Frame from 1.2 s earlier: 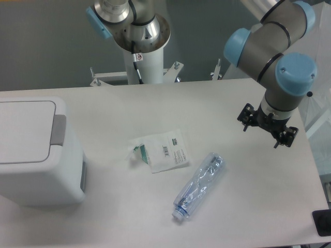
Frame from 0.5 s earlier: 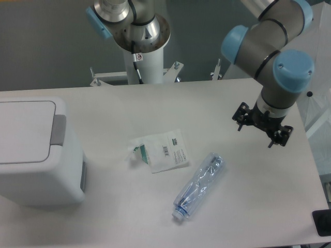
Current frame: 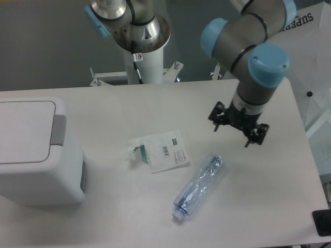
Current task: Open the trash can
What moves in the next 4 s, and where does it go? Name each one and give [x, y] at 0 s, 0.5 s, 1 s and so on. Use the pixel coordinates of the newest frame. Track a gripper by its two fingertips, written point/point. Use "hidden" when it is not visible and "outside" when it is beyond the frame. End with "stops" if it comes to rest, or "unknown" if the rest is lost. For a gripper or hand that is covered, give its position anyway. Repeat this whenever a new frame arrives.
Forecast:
gripper: [245, 144]/[217, 130] [207, 154]/[177, 143] [157, 162]/[123, 152] [122, 157]/[85, 143] [104, 147]/[67, 132] [98, 147]/[62, 132] [99, 148]/[62, 133] [124, 154]/[85, 141] [189, 153]/[148, 142]

